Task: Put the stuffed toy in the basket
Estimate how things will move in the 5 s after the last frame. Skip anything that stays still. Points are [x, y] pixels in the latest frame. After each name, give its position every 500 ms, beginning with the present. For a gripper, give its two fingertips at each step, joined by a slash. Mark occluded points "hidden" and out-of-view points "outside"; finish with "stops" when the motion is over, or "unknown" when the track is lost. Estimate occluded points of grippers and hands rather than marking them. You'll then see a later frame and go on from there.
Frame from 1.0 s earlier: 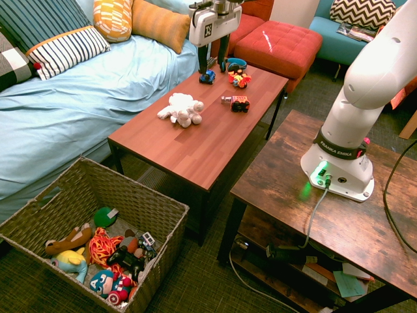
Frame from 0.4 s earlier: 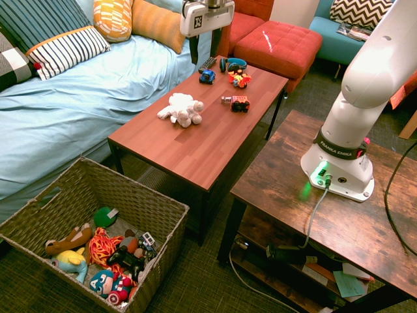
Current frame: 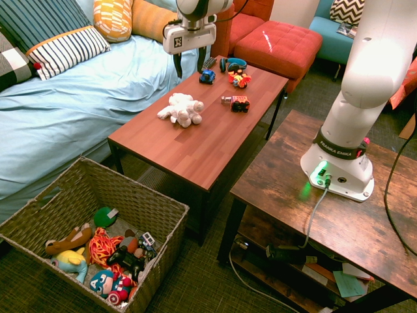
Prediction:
white stuffed animal: [182, 110] [182, 110] [182, 110] [182, 110] [182, 110] [181, 110] [178, 109] [153, 109] [130, 128] [112, 156] [94, 185]
gripper: [198, 71]/[181, 77] [196, 87]/[179, 93] [193, 90]/[176, 95] [191, 101]/[173, 106] [192, 106]/[174, 110] [189, 107]/[174, 111] [181, 108]/[175, 109] [153, 98]/[150, 99] [131, 107]/[128, 109] [95, 142]/[92, 144] [89, 179]/[87, 182]

